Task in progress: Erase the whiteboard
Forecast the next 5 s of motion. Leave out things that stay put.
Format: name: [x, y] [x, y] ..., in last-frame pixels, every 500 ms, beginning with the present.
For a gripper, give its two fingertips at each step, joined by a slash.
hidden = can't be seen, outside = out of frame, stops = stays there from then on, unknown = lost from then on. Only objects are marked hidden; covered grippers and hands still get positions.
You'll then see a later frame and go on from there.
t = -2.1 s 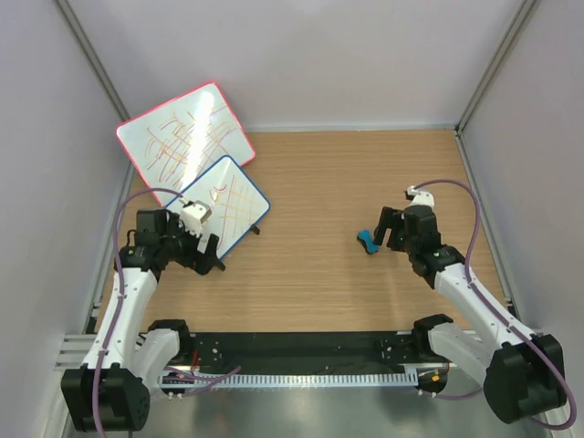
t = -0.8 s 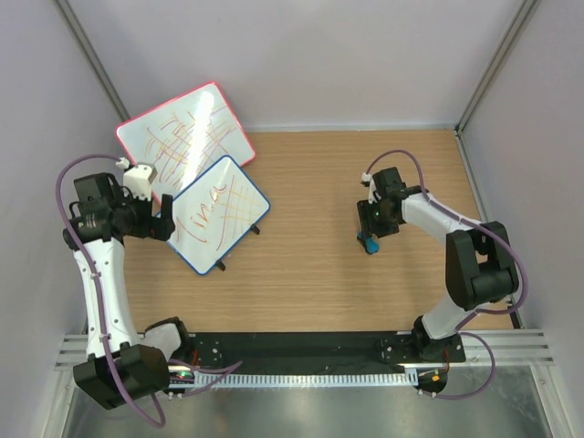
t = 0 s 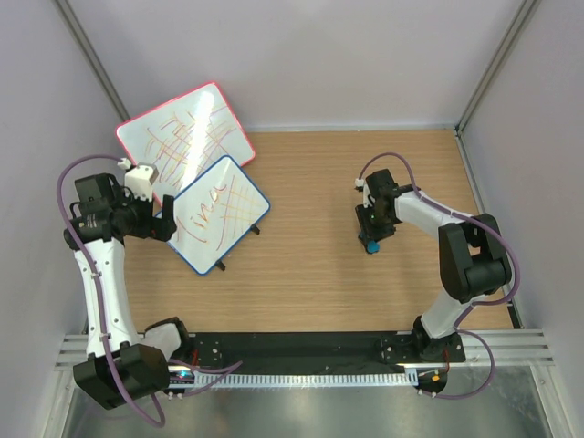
blue eraser: [368, 242] [367, 241] [362, 224] [351, 234] [335, 247] [332, 251] [332, 251] [334, 251] [335, 252] [305, 230] [259, 197]
robot's left gripper: [142, 219]/[175, 226] [135, 225]/[166, 226] [138, 217]/[161, 215] [141, 218]/[163, 218] [147, 221]/[165, 223] [156, 227]/[168, 228] [157, 227]/[168, 229] [156, 227]/[167, 229] [156, 227]/[168, 230] [153, 224]/[164, 226] [157, 226]/[164, 227]
robot's right gripper: [365, 243]/[374, 241] [368, 240]/[368, 240] [365, 223]/[365, 223] [352, 230]/[352, 230] [335, 247]/[343, 245] [328, 249]/[344, 242] [325, 251]/[338, 246] [327, 251]/[340, 247] [332, 251]/[338, 248] [319, 237]/[325, 235] [257, 201]/[262, 197]

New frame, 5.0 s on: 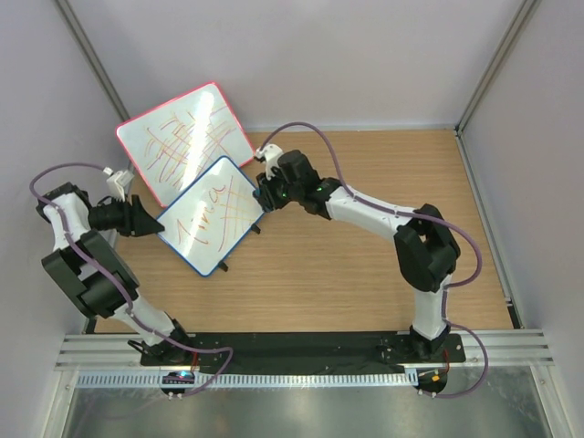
blue eraser: [260, 197] [235, 201] hidden hidden hidden hidden [201, 185] [221, 171] [186, 198] [182, 204] [216, 168]
robot's left gripper: [156, 225]/[164, 227] [156, 221]/[157, 221] [156, 221]/[157, 221] [156, 219]/[156, 219] stops
robot's right gripper: [260, 200]/[265, 196] [220, 202]/[224, 197] [195, 215]/[199, 209] [177, 228]/[181, 221] [229, 178]/[234, 174] [177, 218]/[181, 212] [212, 183]/[218, 179] [223, 177]/[228, 173] [179, 209]/[184, 203] [174, 220]/[178, 214] [228, 166]/[233, 163]

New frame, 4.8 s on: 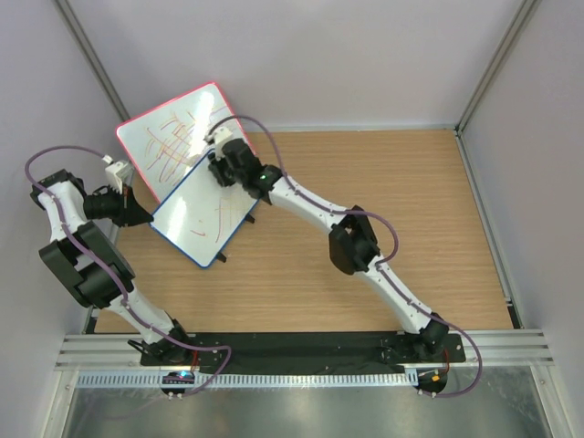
robot's left gripper: [153, 217]/[154, 217] [151, 216]/[152, 216] [157, 214]/[167, 218] [169, 220]/[170, 221] [168, 221]/[168, 221] [170, 220]/[170, 220] stops
robot's right gripper: [214, 175]/[220, 171] [220, 176]/[226, 172] [213, 201]/[218, 196] [205, 210]/[210, 205] [184, 234]/[189, 228] [222, 203]/[228, 199] [184, 258]/[189, 253] [227, 216]/[233, 212] [203, 239]/[208, 233] [207, 236]/[212, 231] [235, 221]/[240, 216]

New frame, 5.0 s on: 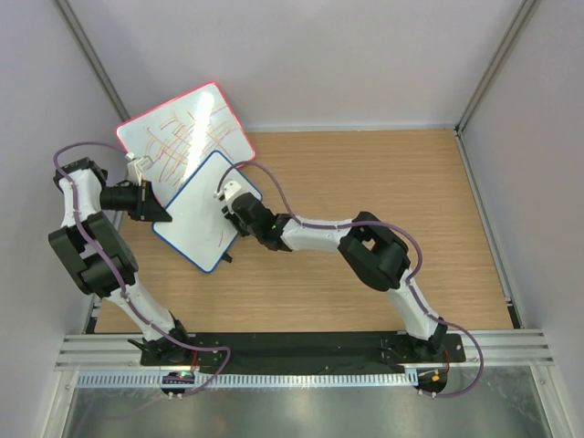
robot's right gripper: [234, 222]/[239, 217] [209, 245]/[212, 237] [239, 237]/[241, 231] [244, 230]/[246, 223] [214, 238]/[216, 231] [216, 237]/[218, 230] [241, 227]/[244, 221] [236, 239]/[237, 232] [227, 249]/[228, 241] [245, 224]/[248, 217] [238, 231]/[240, 225]

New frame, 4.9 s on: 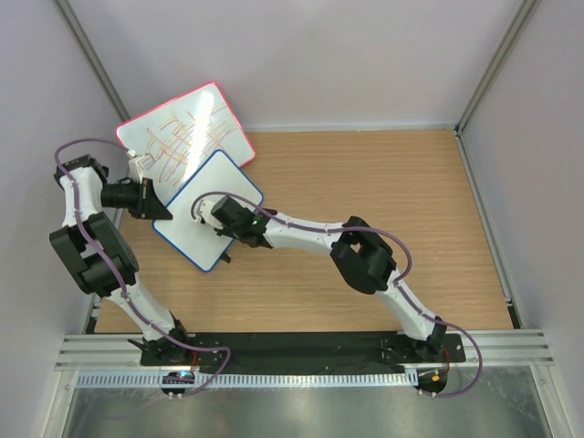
blue eraser: hidden hidden [225, 189] [228, 182] [228, 182] [248, 187] [227, 167] [240, 167] [254, 179] [223, 161] [259, 187]
robot's right gripper: [240, 229]/[243, 223] [209, 244]/[212, 237] [207, 215]/[212, 209] [238, 170]/[244, 168] [224, 185]/[230, 183] [252, 187]/[258, 188] [229, 171]/[235, 171] [240, 169]/[247, 169] [252, 178]/[258, 178] [219, 156]/[226, 156] [256, 188]/[263, 188]

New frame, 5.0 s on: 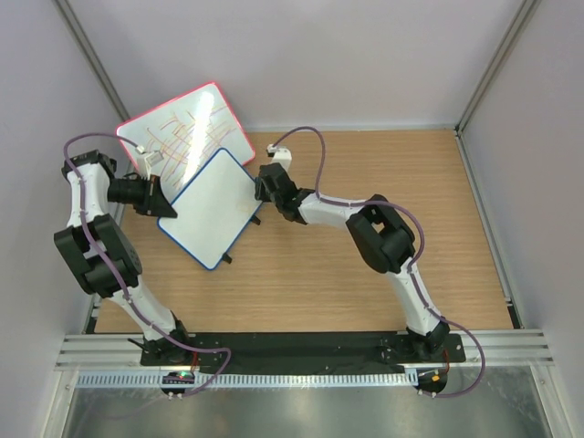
blue eraser: [260, 188] hidden [225, 203] [258, 195] hidden hidden hidden hidden hidden [235, 213] hidden
blue-framed whiteboard: [212, 208] [212, 208] [212, 207] [212, 206] [211, 206] [211, 206] [205, 210] [200, 212] [196, 215] stops
robot's left gripper: [176, 214]/[177, 214] [176, 214]/[177, 214] [175, 213]/[176, 214] [177, 213]/[177, 213] [176, 213]/[177, 213] [176, 213]/[177, 213] [170, 218]/[171, 218] [163, 220]/[164, 220] [157, 223]/[158, 223] stops
robot's right gripper: [256, 188]/[263, 188] [243, 194]/[250, 193] [222, 204]/[228, 202] [259, 194]/[265, 194] [231, 211]/[237, 207] [237, 200]/[243, 197] [246, 196]/[252, 193] [239, 203]/[245, 199] [220, 224]/[226, 220] [233, 213]/[239, 211] [221, 236]/[227, 233]

